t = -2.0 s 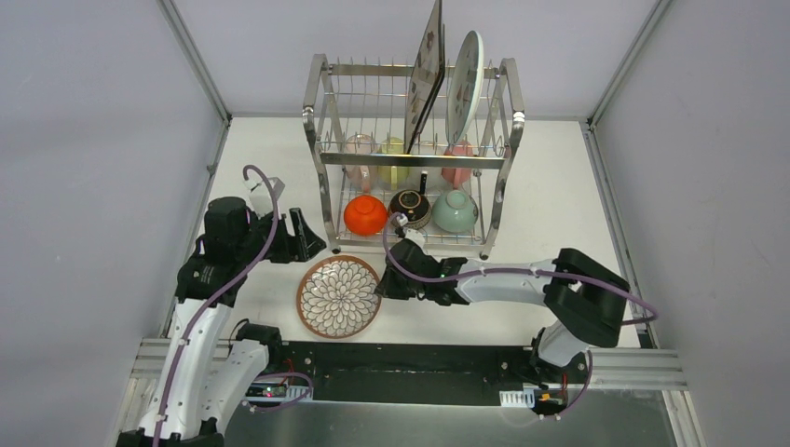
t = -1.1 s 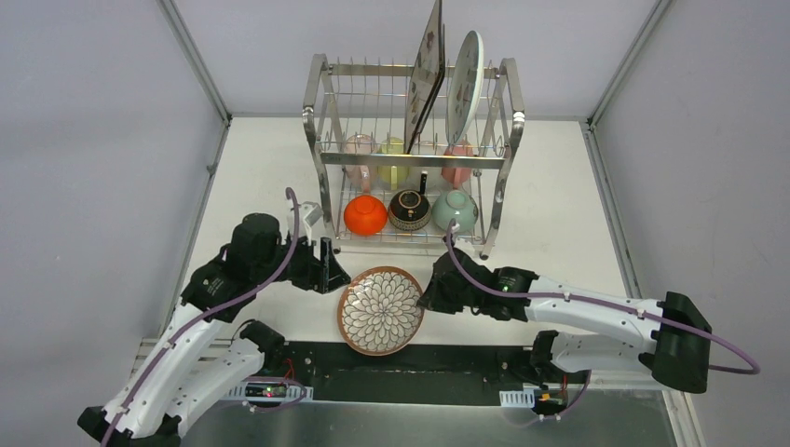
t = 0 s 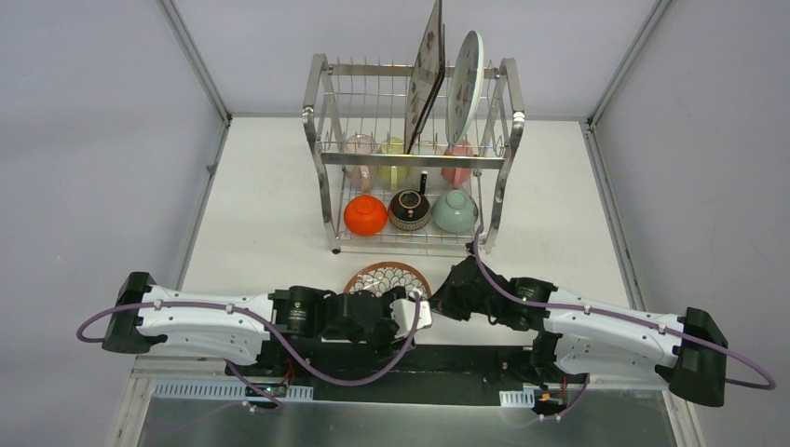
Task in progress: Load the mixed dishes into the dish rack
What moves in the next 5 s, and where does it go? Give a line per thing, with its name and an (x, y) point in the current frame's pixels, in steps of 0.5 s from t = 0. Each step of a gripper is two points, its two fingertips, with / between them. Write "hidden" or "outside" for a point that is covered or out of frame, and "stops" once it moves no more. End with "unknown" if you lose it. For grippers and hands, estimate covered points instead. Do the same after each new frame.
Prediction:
brown-rimmed plate with petal pattern: (388, 305) (384, 303) (384, 303) (385, 303) (384, 303) (377, 294) (365, 242) (352, 169) (338, 97) (353, 55) (372, 65)
robot's left gripper: (406, 318)/(411, 345) (408, 327)/(409, 353) (408, 320)/(410, 337) (408, 326)/(408, 334) (405, 328)/(405, 329) (397, 319)/(398, 320) (386, 292)/(387, 293) (377, 235)/(378, 236) (369, 131)/(371, 132) (377, 72)/(379, 73) (383, 77)/(385, 78)
robot's right gripper: (425, 305)/(425, 305) (423, 305)/(423, 305) (423, 306)/(423, 306) (422, 306)/(422, 306) (419, 298)/(427, 303) (427, 270)/(444, 286) (432, 268)/(451, 285) (433, 271)/(452, 288) (434, 273)/(453, 289) stops

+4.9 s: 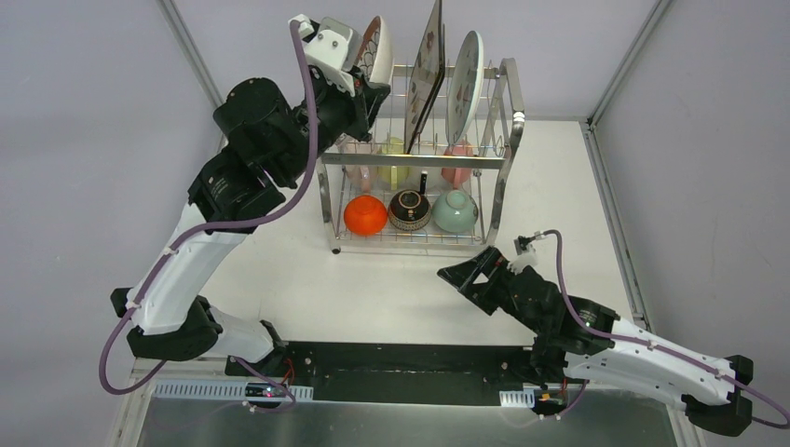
brown-rimmed plate with petal pattern: (372, 65) (372, 63) (372, 60) (373, 57) (366, 63) (363, 70) (364, 73) (367, 79) (374, 82) stops
robot's left gripper: (386, 78)/(387, 79) (375, 57)/(376, 57) (367, 40)/(368, 40) (379, 33)/(380, 33) (370, 42)/(371, 41) (368, 45)/(369, 45) (368, 51)/(369, 51) (370, 55)/(375, 55) (373, 54)/(381, 55) (376, 58)/(383, 58) (362, 65)/(379, 68)

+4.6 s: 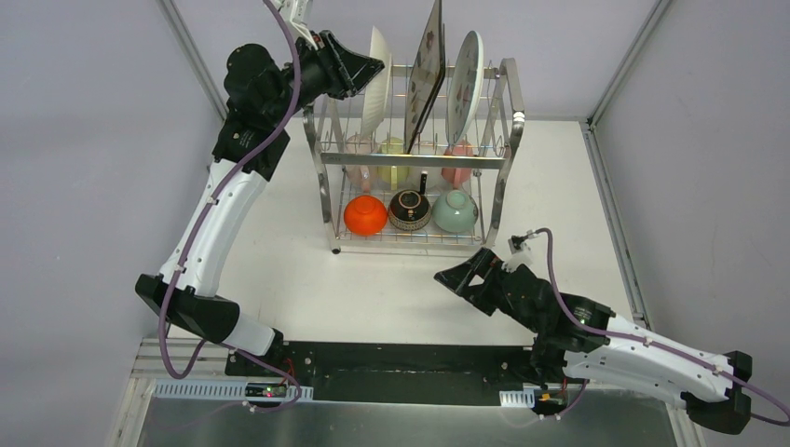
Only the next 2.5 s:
robot's left gripper: (375, 58)/(382, 59) (357, 68)/(378, 72) (321, 104)/(354, 116) (301, 185)/(334, 196) (310, 220)/(342, 227) (312, 214)/(343, 224)
robot's right gripper: (437, 276)/(458, 289) (450, 272)/(475, 284) (483, 255)/(516, 262) (515, 245)/(549, 247) (526, 245)/(560, 249) (505, 245)/(542, 247)

